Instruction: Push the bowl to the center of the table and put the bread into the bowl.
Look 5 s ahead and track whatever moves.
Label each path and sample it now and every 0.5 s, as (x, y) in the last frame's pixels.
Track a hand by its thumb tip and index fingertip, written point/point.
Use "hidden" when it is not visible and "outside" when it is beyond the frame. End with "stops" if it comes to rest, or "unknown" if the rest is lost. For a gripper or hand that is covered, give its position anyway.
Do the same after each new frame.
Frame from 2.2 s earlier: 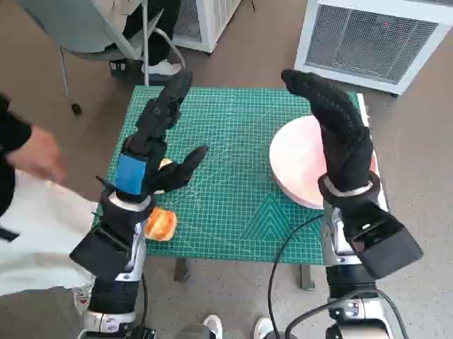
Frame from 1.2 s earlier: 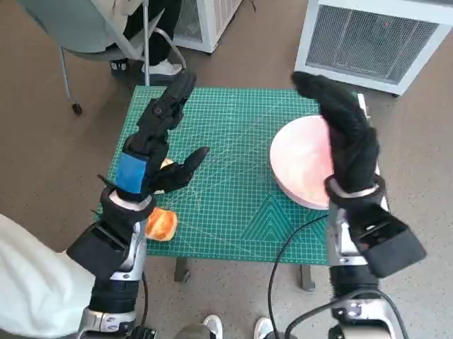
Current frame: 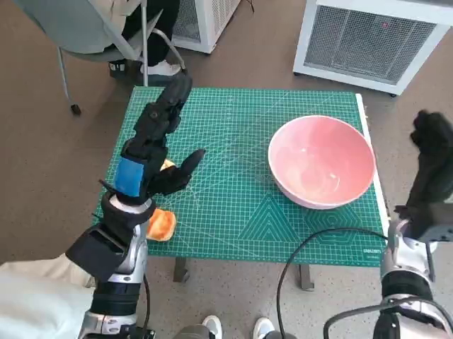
pink bowl: (322, 162) (322, 162) (314, 162) (293, 161) (275, 160) (262, 160) stops
left robot hand: (204, 150)/(189, 77) (202, 150)/(187, 76) (198, 151)/(183, 76) (194, 153)/(177, 81) (187, 155)/(169, 84) (179, 160)/(161, 91) (149, 182)/(145, 116) (132, 212)/(145, 149) (131, 241)/(159, 180) (138, 242)/(167, 188) (145, 242)/(174, 195)
right robot hand: (452, 138)/(424, 113) (436, 142)/(408, 129) (404, 139)/(377, 132) (381, 132)/(354, 127) (362, 120)/(336, 116) (348, 112)/(323, 110) (364, 86)/(332, 77) (378, 85)/(326, 56) (380, 108)/(303, 56) (380, 115)/(299, 63) (379, 116)/(299, 64)

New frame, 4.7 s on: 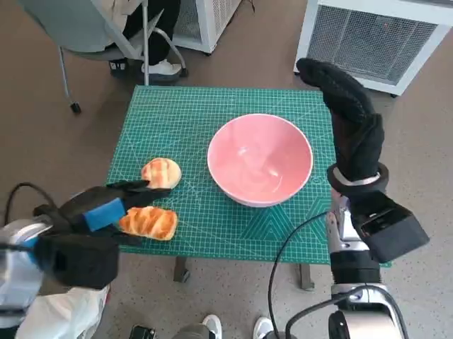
long striped bread roll: (147, 222) (147, 222) (147, 222) (147, 223) (145, 215) (153, 169) (205, 133) (230, 139) (248, 156) (251, 162) (254, 168)
left robot hand: (142, 242)/(171, 191) (147, 243)/(176, 197) (149, 243)/(179, 205) (154, 241)/(176, 213) (153, 234)/(175, 203) (162, 191)/(182, 153) (212, 157)/(237, 116) (234, 160)/(260, 125) (249, 172)/(276, 146) (229, 161)/(255, 117) (210, 149)/(235, 88)
right robot hand: (379, 115)/(299, 64) (379, 117)/(299, 65) (377, 121)/(299, 69) (377, 121)/(299, 70) (377, 121)/(299, 70) (375, 122)/(299, 71) (377, 125)/(301, 74) (381, 128)/(306, 76) (386, 131)/(311, 77) stops

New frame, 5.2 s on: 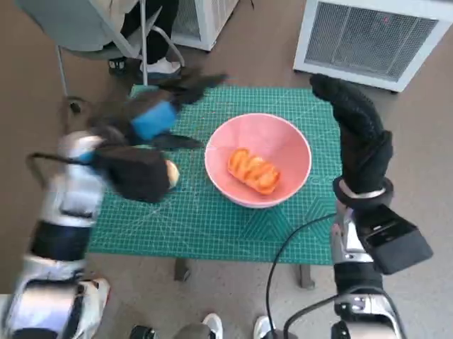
round bread bun: (160, 176) (160, 176) (160, 176) (160, 176) (160, 175) (160, 173) (159, 171) (157, 160) (163, 137) (197, 117) (233, 129)
left robot hand: (202, 144)/(226, 76) (154, 152)/(167, 88) (156, 165)/(172, 107) (159, 178)/(177, 126) (160, 185)/(180, 141) (161, 185)/(179, 148) (161, 184)/(177, 155) (161, 173)/(175, 148) (166, 151)/(182, 126) (201, 131)/(217, 106) (238, 143)/(254, 120)

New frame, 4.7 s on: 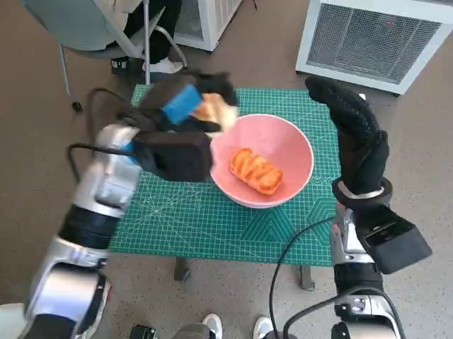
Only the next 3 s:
round bread bun: (214, 114) (245, 139) (245, 157) (244, 174) (244, 182) stops
left robot hand: (220, 128)/(235, 103) (249, 153)/(266, 132) (249, 151)/(262, 108) (250, 149)/(258, 84) (240, 131)/(229, 49) (226, 118)/(207, 36) (217, 116)/(201, 40)
right robot hand: (385, 132)/(308, 81) (386, 135)/(309, 84) (390, 133)/(314, 80) (395, 132)/(319, 76) (398, 117)/(319, 59) (398, 102)/(315, 43) (398, 95)/(311, 36)

